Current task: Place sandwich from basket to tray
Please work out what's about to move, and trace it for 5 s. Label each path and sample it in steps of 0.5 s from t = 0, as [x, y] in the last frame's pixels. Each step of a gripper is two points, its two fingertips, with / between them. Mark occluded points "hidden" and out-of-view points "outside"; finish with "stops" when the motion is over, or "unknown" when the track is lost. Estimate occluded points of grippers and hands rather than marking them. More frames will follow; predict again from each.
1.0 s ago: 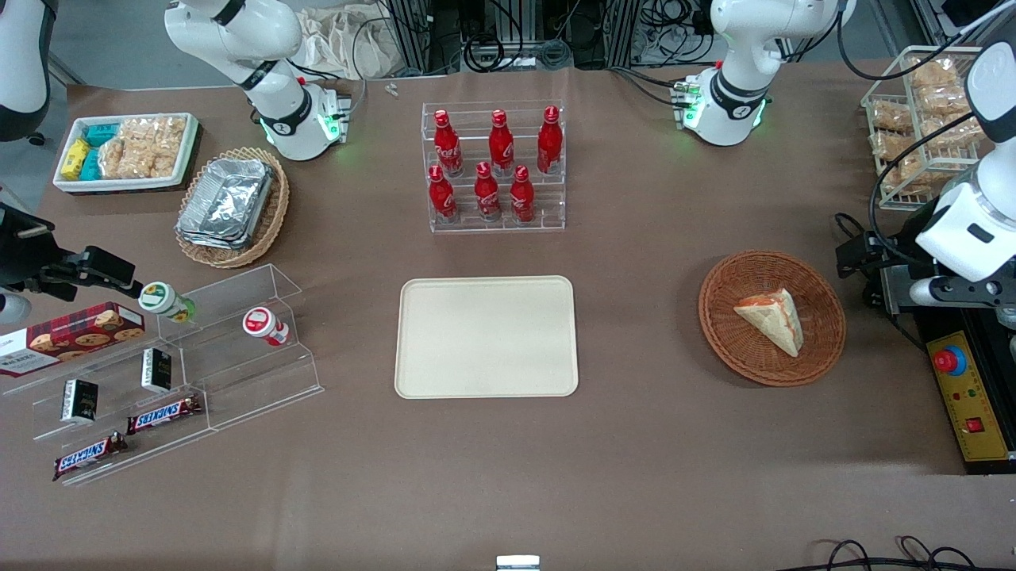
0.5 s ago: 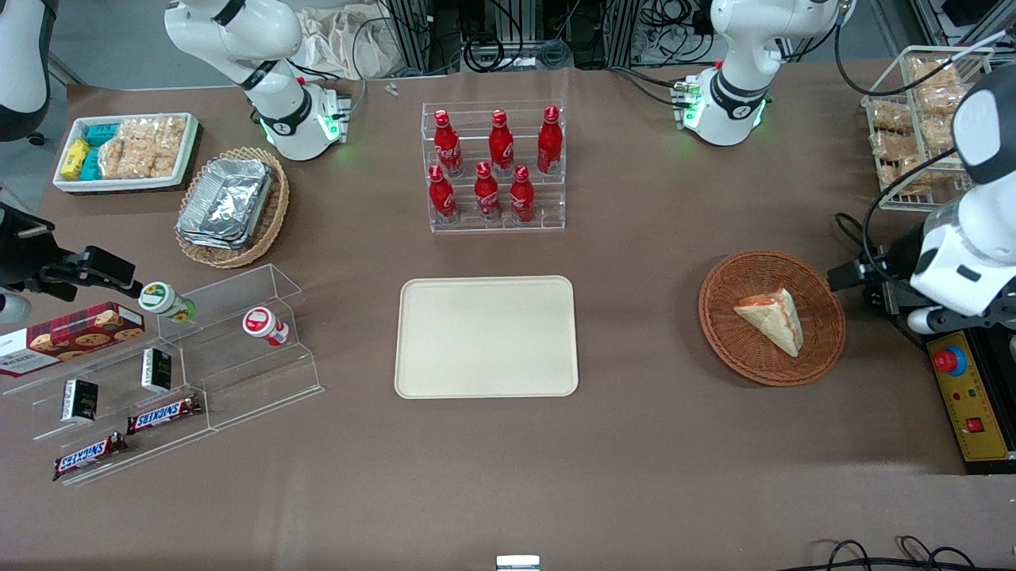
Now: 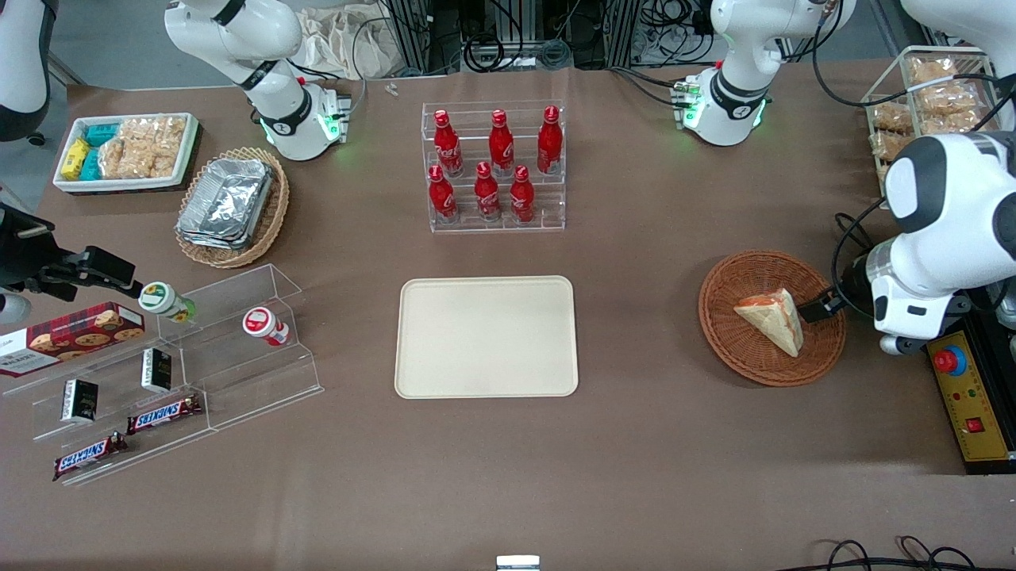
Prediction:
triangular sandwich: [773, 319] [773, 319] [773, 319] [776, 320] [789, 322] [822, 309] [759, 309] [629, 319] hidden hidden hidden
gripper: [804, 314]/[843, 286] [791, 330]/[817, 296] [772, 330]/[795, 297] [772, 328]/[789, 301] [796, 327]/[802, 315] [834, 309]/[840, 302] [762, 297]/[772, 293] [610, 299]/[620, 299] [566, 322]/[575, 322] [548, 328]/[555, 328] [546, 332]/[560, 331]

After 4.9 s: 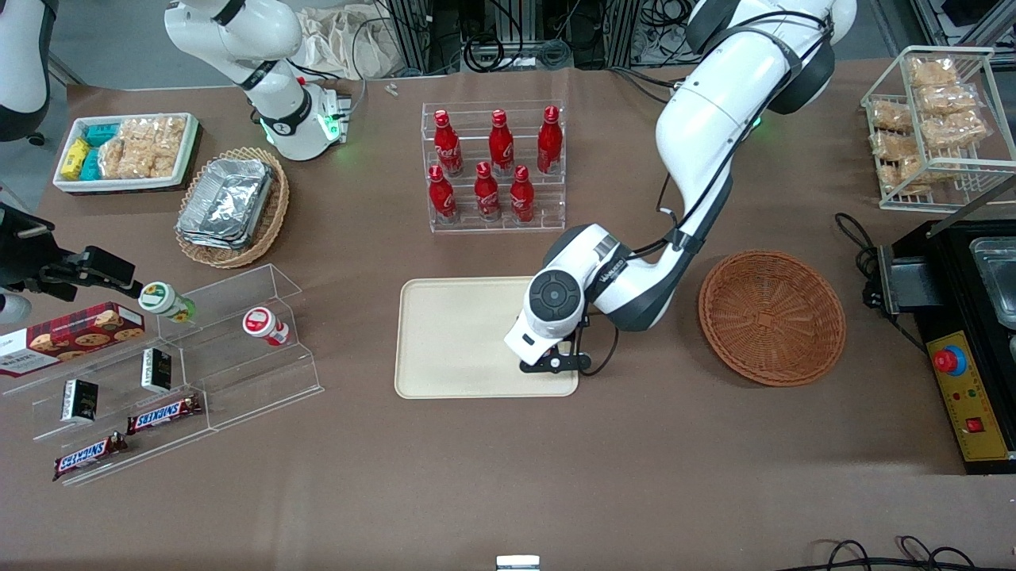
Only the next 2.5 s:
gripper: [546, 331]/[559, 330] [535, 339]/[572, 336] [557, 355]/[605, 345] [645, 338]/[700, 319] [705, 311]/[763, 295] [800, 289]/[867, 286]

